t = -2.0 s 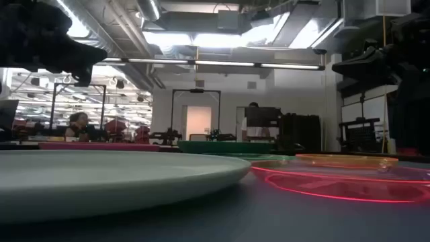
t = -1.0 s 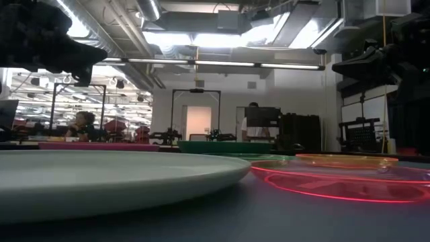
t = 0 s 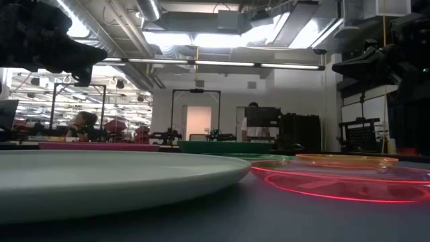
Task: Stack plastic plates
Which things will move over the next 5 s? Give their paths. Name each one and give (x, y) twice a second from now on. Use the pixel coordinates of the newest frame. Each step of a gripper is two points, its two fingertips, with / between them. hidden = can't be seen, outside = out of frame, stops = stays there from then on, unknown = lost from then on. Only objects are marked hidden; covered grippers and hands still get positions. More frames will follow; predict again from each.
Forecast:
dark green plate: (226, 147) (226, 147) (226, 147) (226, 147) (226, 147) (226, 147) (226, 147) (226, 147) (226, 147) (230, 141) (234, 139)
robot's right gripper: (333, 70)/(333, 70) (333, 70)/(331, 68) (333, 55)/(332, 53) (323, 44)/(324, 44) (293, 41)/(298, 39) (269, 59)/(274, 56) (264, 91)/(269, 88) (263, 121)/(267, 118) (262, 142)/(265, 139) (262, 153)/(265, 151) (262, 152)/(263, 151)

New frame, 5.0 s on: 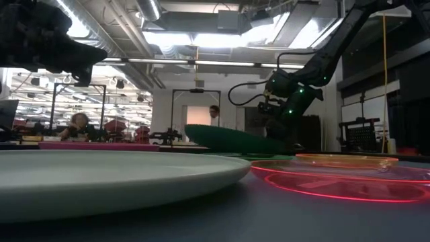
dark green plate: (234, 139) (241, 145) (239, 144) (232, 139) (218, 128) (195, 118) (170, 108) (144, 97) (129, 104) (114, 110) (102, 120)
translucent green plate: (246, 159) (257, 137) (262, 135) (263, 141) (258, 158) (258, 161) stops
robot's right gripper: (262, 152)/(263, 151) (260, 149)/(260, 149) (257, 146)/(257, 146) (240, 123)/(240, 123) (226, 106)/(226, 106) (207, 84)/(207, 84) (185, 67)/(185, 67) (158, 71)/(158, 71) (139, 85)/(139, 85) (134, 78)/(134, 78) (134, 78)/(134, 78)

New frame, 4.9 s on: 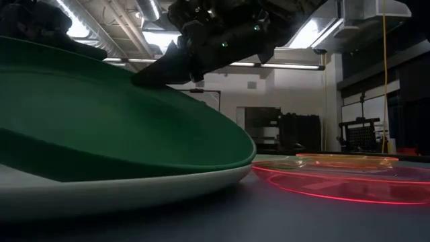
dark green plate: (102, 116) (102, 137) (75, 149) stops
robot's left gripper: (104, 54)/(104, 54) (104, 54)/(104, 54) (104, 54)/(104, 54) (113, 56)/(113, 56) (115, 52)/(115, 52) (115, 43)/(114, 40) (119, 36)/(118, 27) (142, 40)/(144, 32) (145, 77)/(149, 72) (127, 118)/(132, 115) (116, 135)/(122, 133)
robot's right gripper: (134, 79)/(134, 79) (133, 78)/(134, 79) (135, 79)/(136, 80) (185, 62)/(183, 63) (249, 24)/(245, 24) (313, 13)/(307, 13) (332, 38)/(328, 39) stops

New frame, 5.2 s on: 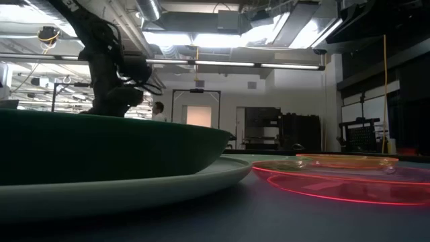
opaque pink plate: hidden hidden hidden hidden hidden (176, 59) (146, 36) (100, 69) (82, 120) hidden hidden
robot's left gripper: (114, 141)/(119, 139) (109, 153)/(113, 151) (108, 156)/(111, 154) (116, 151)/(116, 150) (153, 115)/(153, 115) (163, 85)/(163, 84) (146, 73)/(146, 73) (116, 92)/(116, 92) (103, 131)/(103, 131) (103, 133)/(103, 132) (108, 134)/(107, 132)
robot's right gripper: (333, 39)/(328, 40) (333, 39)/(328, 40) (333, 39)/(328, 40) (333, 39)/(328, 40) (333, 39)/(328, 40) (333, 39)/(328, 40) (333, 39)/(328, 40) (332, 40)/(328, 41) (331, 48)/(326, 48) stops

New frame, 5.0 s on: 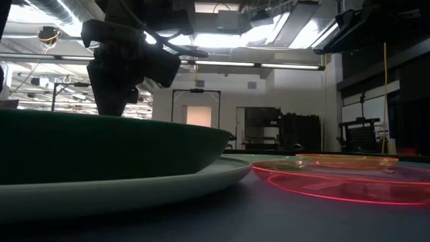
robot's left gripper: (108, 134)/(107, 132) (105, 133)/(104, 129) (123, 116)/(121, 110) (131, 117)/(130, 111) (135, 119)/(134, 113) (135, 119)/(134, 113) (136, 119)/(135, 113) (136, 119)/(135, 113) (143, 117)/(143, 111) (164, 111)/(165, 104) (197, 95)/(198, 87)
robot's right gripper: (330, 50)/(325, 50) (334, 49)/(328, 49) (363, 37)/(351, 40) (411, 40)/(375, 54) outside/(405, 124) outside/(427, 150) outside outside outside outside outside

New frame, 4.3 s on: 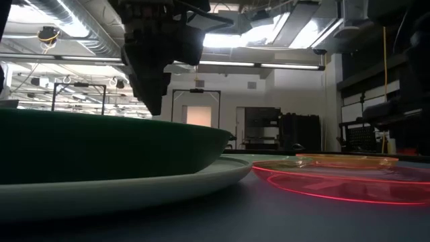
peach plate: hidden hidden hidden (349, 121) (322, 114) (296, 107) (279, 101) (278, 97) (256, 75) (220, 42) (185, 9)
robot's left gripper: (156, 114)/(156, 107) (182, 103)/(182, 96) (222, 83)/(225, 75) (250, 71)/(255, 65) (248, 74)/(253, 69) (239, 84)/(245, 80) (236, 88)/(240, 85) (236, 89)/(237, 88) (238, 87)/(239, 86) (234, 56)/(235, 55) (181, 38)/(181, 37)
robot's right gripper: outside outside (388, 108)/(388, 108) (309, 107)/(309, 107) (281, 94)/(281, 94) (274, 86)/(274, 86) (271, 82)/(271, 82) (271, 79)/(270, 80) (271, 67)/(269, 70) (287, 27)/(284, 31) (304, 29)/(300, 33)

